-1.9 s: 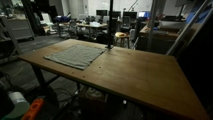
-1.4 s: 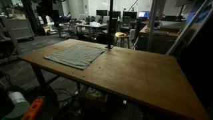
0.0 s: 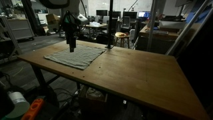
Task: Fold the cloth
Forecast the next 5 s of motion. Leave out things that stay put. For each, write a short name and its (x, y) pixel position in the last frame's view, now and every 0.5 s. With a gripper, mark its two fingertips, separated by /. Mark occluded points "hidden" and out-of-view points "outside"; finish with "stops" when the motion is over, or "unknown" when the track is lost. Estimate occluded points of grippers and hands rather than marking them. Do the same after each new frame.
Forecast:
gripper: (72, 52)/(68, 44) (71, 59)/(68, 51) (78, 63)/(76, 55) (81, 70)/(79, 61) (79, 74)/(79, 64) (80, 73)/(82, 63) (80, 72)/(82, 62) (82, 68)/(82, 64) (83, 65)/(83, 65) (83, 66)/(83, 66) (86, 58)/(86, 58)

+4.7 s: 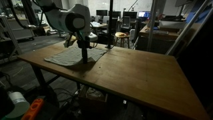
grey cloth: (77, 55) (78, 53) (80, 51) (82, 49) (82, 50) (81, 51) (81, 52) (80, 53) (79, 53) stops
gripper: (85, 64)/(85, 64) (86, 52)/(86, 52) (87, 44)/(87, 44) (88, 41)/(88, 41) (88, 41)/(88, 41) (88, 45)/(88, 45) (86, 44)/(86, 44) (84, 44)/(84, 44) (82, 42)/(82, 42) (79, 42)/(79, 42) (79, 41)/(79, 41)

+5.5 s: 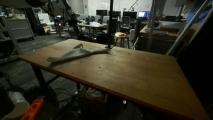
gripper: (80, 38)/(79, 38) (70, 31)/(67, 32) (64, 32)/(59, 33) (67, 40)/(61, 42) (56, 54)/(52, 52) (49, 56)/(46, 52) (46, 58)/(42, 53) (50, 59)/(46, 54) (58, 63)/(54, 58) (60, 61)/(59, 60) (60, 60)/(59, 59)

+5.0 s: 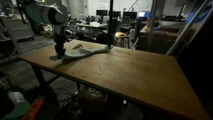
grey cloth: (78, 53) (78, 52) (77, 52) (78, 50) (79, 50) (81, 50) (84, 51) stops
gripper: (60, 60)/(59, 59) (53, 53)/(52, 53) (54, 47)/(53, 47) (60, 40)/(60, 40) (72, 37)/(72, 37) (80, 38)/(80, 38) (89, 39)/(89, 38) (96, 35)/(95, 33) (94, 35)/(93, 33) stops

